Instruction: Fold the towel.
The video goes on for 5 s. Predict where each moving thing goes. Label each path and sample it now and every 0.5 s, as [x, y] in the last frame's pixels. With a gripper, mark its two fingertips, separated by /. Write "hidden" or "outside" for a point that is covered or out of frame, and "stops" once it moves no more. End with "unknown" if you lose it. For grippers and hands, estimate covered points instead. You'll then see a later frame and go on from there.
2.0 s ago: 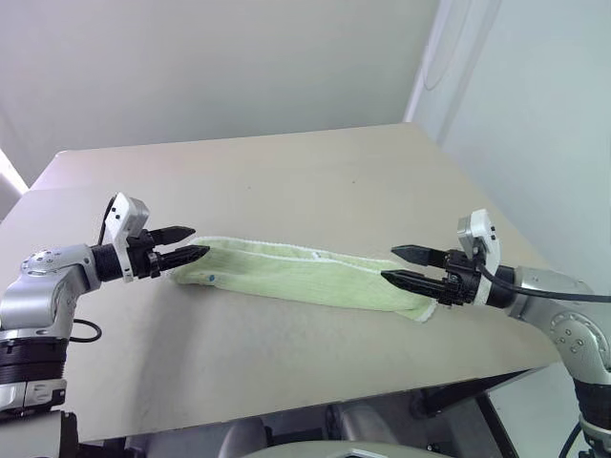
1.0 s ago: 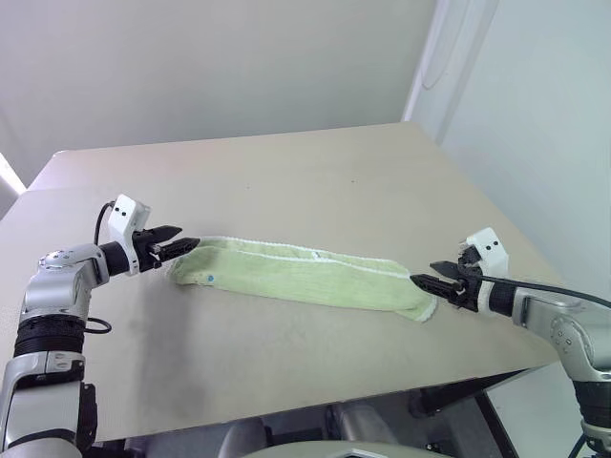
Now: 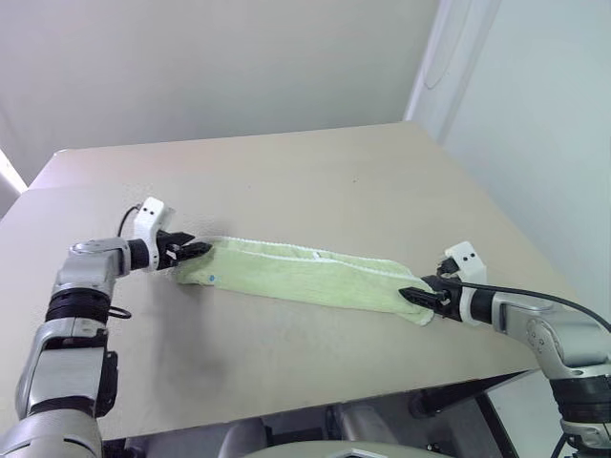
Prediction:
light green towel: [303, 276] [303, 276] [301, 269] [296, 252] [296, 269] [296, 270] [289, 261] [286, 253] [284, 246] [285, 248] [287, 242]
left gripper: [195, 237]/[212, 246] [212, 249]/[218, 253] [209, 238]/[213, 241] [197, 222]/[202, 225] [205, 239]/[214, 247] [211, 241]/[215, 244] [205, 224]/[209, 227] [204, 214]/[208, 216] [203, 203]/[207, 205] stops
right gripper: [420, 279]/[398, 290] [414, 286]/[400, 292] [406, 279]/[402, 281] [407, 254]/[404, 256] [405, 269]/[401, 271] [405, 273]/[401, 275] [407, 271]/[399, 275] [410, 268]/[399, 275] [413, 264]/[398, 275] [400, 273]/[388, 283] [399, 259]/[394, 261]

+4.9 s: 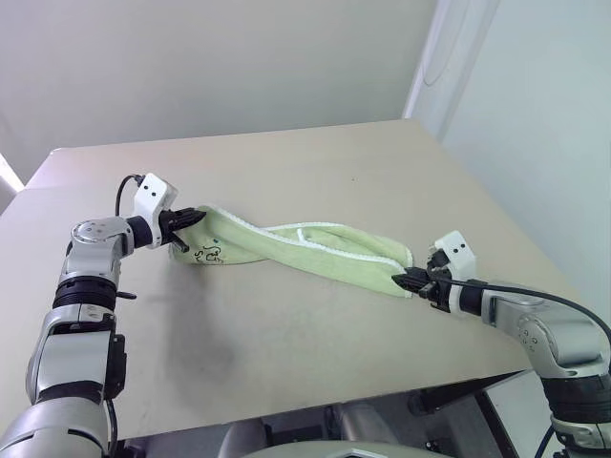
light green towel: [285, 249] [291, 216] [283, 205] [271, 235] [255, 282] [251, 284] [252, 282] [252, 281] [244, 283] [235, 284] [263, 281]
left gripper: [203, 212]/[207, 214] [189, 185]/[193, 187] [181, 182]/[185, 184] [161, 225]/[165, 227] [140, 283]/[144, 285] [148, 267]/[151, 269] [149, 262]/[162, 270] [138, 224]/[160, 238] [168, 236]/[186, 255] [209, 263]/[220, 288] [212, 259]/[223, 284]
right gripper: [396, 275]/[391, 278] [411, 195]/[407, 197] [409, 192]/[405, 194] [405, 230]/[400, 233] [400, 280]/[394, 284] [382, 264]/[377, 267] [390, 250]/[377, 258] [390, 246]/[384, 249] [375, 262]/[377, 271] [356, 282]/[367, 302] [377, 267]/[386, 281]

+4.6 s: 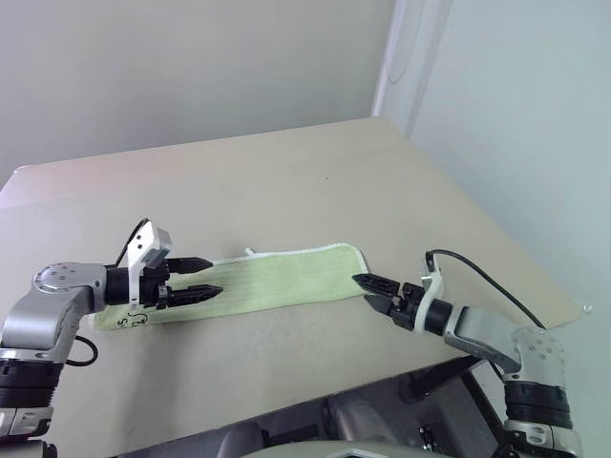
light green towel: [235, 284] [270, 280] [304, 275] [310, 274] [301, 277] [293, 280] [293, 280] [293, 280] [293, 280] [293, 280] [284, 278]
left gripper: [214, 264]/[223, 289] [212, 258]/[223, 282] [210, 252]/[223, 275] [213, 248]/[226, 270] [214, 243]/[228, 265] [213, 244]/[228, 265] [210, 256]/[223, 271] [209, 278]/[216, 284] [219, 285]/[224, 288] [226, 287]/[231, 290] [215, 284]/[219, 286]
right gripper: [351, 277]/[364, 297] [383, 265]/[392, 278] [416, 253]/[420, 259] [381, 243]/[385, 247] [327, 265]/[330, 268] [317, 270]/[309, 278] [330, 242]/[308, 260] [333, 248]/[310, 271] [324, 239]/[299, 267] [349, 234]/[327, 266] [357, 243]/[335, 276]

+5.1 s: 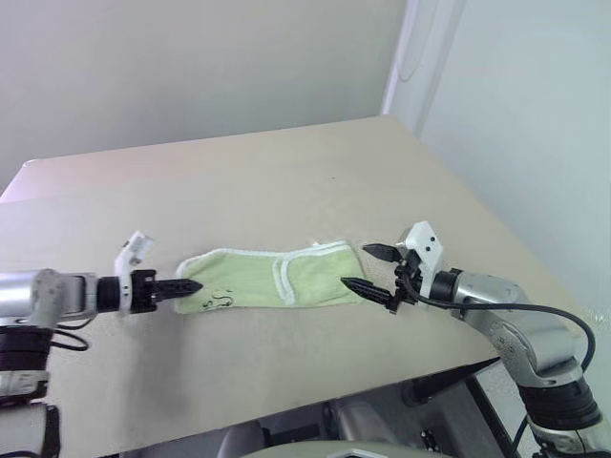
light green towel: [271, 279] [280, 276] [289, 275] [290, 277] [291, 278] [292, 280] [294, 280] stops
left gripper: [200, 284]/[203, 286] [239, 270]/[243, 272] [277, 259]/[281, 261] [280, 236]/[287, 247] [283, 214]/[294, 232] [264, 214]/[275, 243] [268, 230]/[276, 263] [272, 247]/[276, 283] [267, 252]/[273, 290] [244, 264]/[251, 303] [242, 267]/[250, 307]
right gripper: [362, 247]/[340, 279] [366, 255]/[344, 287] [369, 260]/[347, 292] [371, 249]/[346, 278] [372, 238]/[346, 265] [356, 223]/[329, 246] [348, 230]/[322, 254] [339, 237]/[315, 262] [333, 237]/[312, 262] [320, 264]/[316, 304] [307, 270]/[310, 315]

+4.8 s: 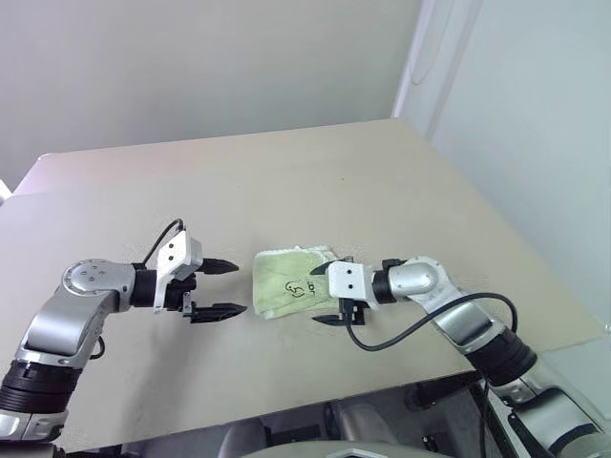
light green towel: [298, 281] [296, 281] [295, 280] [292, 277] [295, 277] [298, 256] [362, 221] [385, 240] [382, 247] stops
left gripper: [240, 268]/[247, 308] [245, 266]/[254, 305] [251, 263]/[261, 301] [253, 260]/[264, 296] [252, 255]/[264, 292] [251, 251]/[264, 286] [253, 248]/[266, 284] [258, 249]/[269, 284] [259, 246]/[271, 281] stops
right gripper: [309, 273]/[311, 318] [304, 267]/[308, 311] [299, 260]/[305, 304] [291, 254]/[299, 299] [296, 267]/[306, 292] [309, 250]/[314, 260] [377, 220]/[376, 227] [393, 239]/[385, 260] [398, 207]/[373, 229] [382, 223]/[357, 236] [392, 214]/[363, 224]

